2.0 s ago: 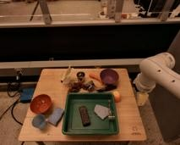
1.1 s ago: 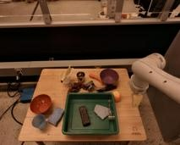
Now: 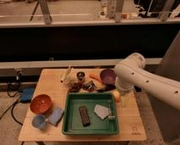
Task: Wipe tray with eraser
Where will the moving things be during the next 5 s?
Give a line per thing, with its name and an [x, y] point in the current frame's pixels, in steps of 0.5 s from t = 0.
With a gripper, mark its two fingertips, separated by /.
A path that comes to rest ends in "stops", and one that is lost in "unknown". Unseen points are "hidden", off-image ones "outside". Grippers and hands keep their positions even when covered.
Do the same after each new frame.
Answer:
robot's right gripper: [123, 106]/[116, 86] [121, 108]/[113, 88] [117, 108]/[108, 90] [111, 105]/[108, 98] [107, 104]/[106, 102] [102, 108]/[101, 107] [101, 111]/[100, 110] [100, 112]/[99, 111] [101, 113]/[101, 111] stops

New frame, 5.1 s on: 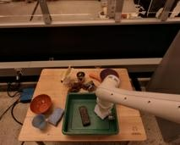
dark rectangular eraser: [84, 116] [84, 116] [84, 116] [84, 116] [84, 116] [84, 116] [85, 116] [86, 116] [88, 116] [89, 116] [90, 116]
robot's right gripper: [101, 112]/[101, 111] [101, 112]/[101, 111] [101, 112]/[101, 111] [100, 115]/[95, 109] [97, 119]/[82, 106] [94, 118]/[77, 107] [93, 116]/[74, 110] [92, 117]/[74, 113] [91, 115]/[82, 113] [89, 114]/[87, 113] [91, 113]/[90, 113]

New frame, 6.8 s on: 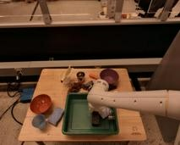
dark rectangular eraser: [96, 117] [95, 117] [95, 114] [91, 110] [92, 110] [93, 114] [89, 121] [81, 124] [74, 120] [77, 113] [82, 115]
gray pentagonal pad: [104, 111] [104, 111] [104, 110] [103, 108] [103, 108] [103, 110] [102, 112] [102, 113] [102, 113] [102, 113] [102, 115]
robot's right gripper: [95, 112]/[93, 112] [95, 113]/[93, 112] [94, 111]/[93, 111] [91, 107]/[90, 107] [90, 106]/[89, 106] [94, 109]/[92, 109] [90, 119]/[88, 119] [79, 121]/[77, 121] [71, 117]/[69, 118] [75, 107]/[74, 107] [84, 103]/[83, 103]

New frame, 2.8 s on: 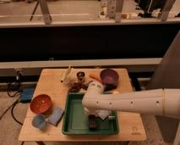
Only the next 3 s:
dark rectangular eraser: [92, 120] [84, 123] [76, 122] [76, 114] [80, 114] [85, 117] [90, 119]
gray pentagonal pad: [102, 112] [102, 113] [102, 113] [102, 113] [102, 114] [102, 116] [102, 118]
robot's right gripper: [91, 115]/[90, 115] [84, 121]/[82, 121] [72, 120]/[70, 120] [73, 111]/[71, 111] [80, 103]/[78, 103] [91, 106]/[89, 106] [92, 115]/[90, 115]

